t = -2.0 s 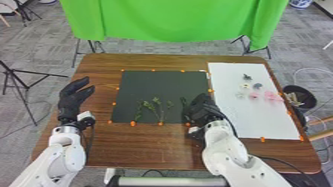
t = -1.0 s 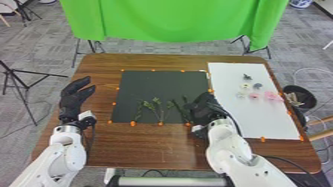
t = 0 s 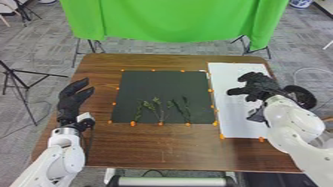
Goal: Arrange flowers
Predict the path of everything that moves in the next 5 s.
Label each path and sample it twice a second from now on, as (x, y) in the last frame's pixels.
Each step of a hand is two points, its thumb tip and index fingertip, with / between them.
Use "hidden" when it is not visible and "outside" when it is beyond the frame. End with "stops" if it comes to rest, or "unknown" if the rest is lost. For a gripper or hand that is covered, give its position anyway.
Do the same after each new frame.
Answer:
small pale bluish-white flower: hidden hidden hidden (241, 97) (236, 91) (188, 81) (140, 93) (121, 99) (123, 102) (125, 105) (128, 106)
left black robot hand: (93, 89)/(87, 79) (93, 90)/(87, 80) (93, 90)/(87, 80) (93, 89)/(87, 79) (85, 87)/(81, 78) (70, 90)/(63, 82) (76, 92)/(71, 84) (80, 92)/(75, 84) (83, 90)/(78, 81) stops
right black robot hand: (228, 92)/(239, 79) (229, 98)/(236, 85) (234, 99)/(239, 90) (240, 101)/(242, 95) (234, 93)/(237, 90) (190, 85)/(190, 78) (143, 96)/(140, 90) (125, 102)/(120, 96) (126, 104)/(120, 98) (130, 106)/(122, 99) (134, 108)/(125, 100)

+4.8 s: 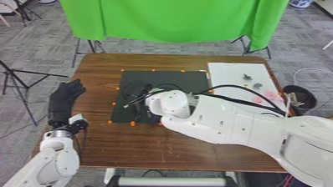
small pink flower: (258, 100) (258, 100) hidden hidden (258, 100) (258, 100) (257, 101) (253, 95) (215, 95) (177, 95) (139, 96)
left black robot hand: (85, 89)/(79, 81) (85, 90)/(79, 82) (83, 92)/(76, 83) (80, 96)/(73, 87) (80, 97)/(73, 88) (81, 98)/(74, 89) (83, 99)/(76, 89) (82, 99)/(76, 89) (85, 96)/(78, 87) (87, 94)/(81, 84) (89, 91)/(83, 82)
right black robot hand: (133, 107)/(125, 100) (137, 110)/(126, 99) (133, 86)/(125, 70) (214, 72)/(218, 57) (243, 93)/(250, 80) (254, 103)/(262, 90) (253, 102)/(258, 95) (250, 95)/(255, 89) (214, 96)/(216, 90) (179, 98)/(178, 92) (144, 100)/(139, 93)

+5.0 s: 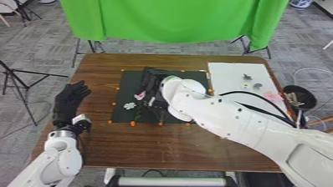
large pink flower: (273, 97) (273, 97) (273, 97) (273, 97) (273, 97) (273, 97) (273, 97) (273, 97) (273, 97) (271, 94) (261, 73)
left black robot hand: (89, 91)/(83, 82) (95, 89)/(88, 80) (95, 88)/(89, 79) (96, 87)/(89, 78) (95, 88)/(88, 79) (90, 91)/(83, 82) (84, 96)/(76, 87) (84, 97)/(75, 87) (83, 99)/(70, 85) (79, 97)/(70, 86) (79, 97)/(69, 87)
right black robot hand: (144, 100)/(139, 93) (143, 99)/(136, 92) (142, 100)/(135, 92) (142, 100)/(137, 92) (145, 94)/(141, 84) (170, 73)/(172, 60) (225, 58)/(238, 41) (260, 85)/(276, 74) (262, 99)/(275, 90) (267, 102)/(274, 95) (259, 81)/(266, 74)

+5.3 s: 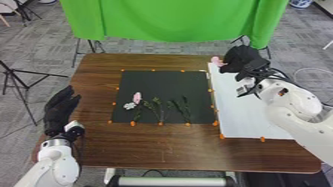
large pink flower: (218, 62) (158, 81) (137, 95) (142, 97) (145, 96) (146, 98) (148, 100) stops
left black robot hand: (80, 97)/(71, 87) (81, 95)/(72, 85) (84, 94)/(76, 84) (85, 94)/(77, 85) (87, 95)/(79, 85) (87, 95)/(79, 85) (87, 95)/(79, 85) (87, 95)/(80, 85) (86, 98)/(77, 87) stops
right black robot hand: (221, 70)/(224, 62) (164, 86)/(160, 75) (142, 99)/(137, 88) (151, 99)/(145, 89) (154, 98)/(147, 88) (157, 88)/(151, 78) (159, 79)/(155, 67) (162, 70)/(159, 56) (210, 64)/(212, 52) (237, 85)/(242, 77) (238, 89)/(242, 82)

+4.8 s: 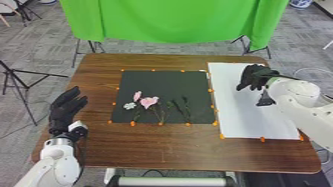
cream flower with dark centre: (246, 86) hidden hidden hidden hidden hidden hidden hidden hidden (166, 101) (166, 101)
right black robot hand: (238, 89)/(242, 81) (239, 90)/(243, 84) (238, 85)/(240, 80) (220, 80)/(222, 75) (184, 89)/(182, 83) (162, 93)/(159, 87) (160, 97)/(157, 91) (163, 98)/(159, 92) (165, 98)/(160, 91) (180, 94)/(176, 87) (211, 86)/(215, 77)

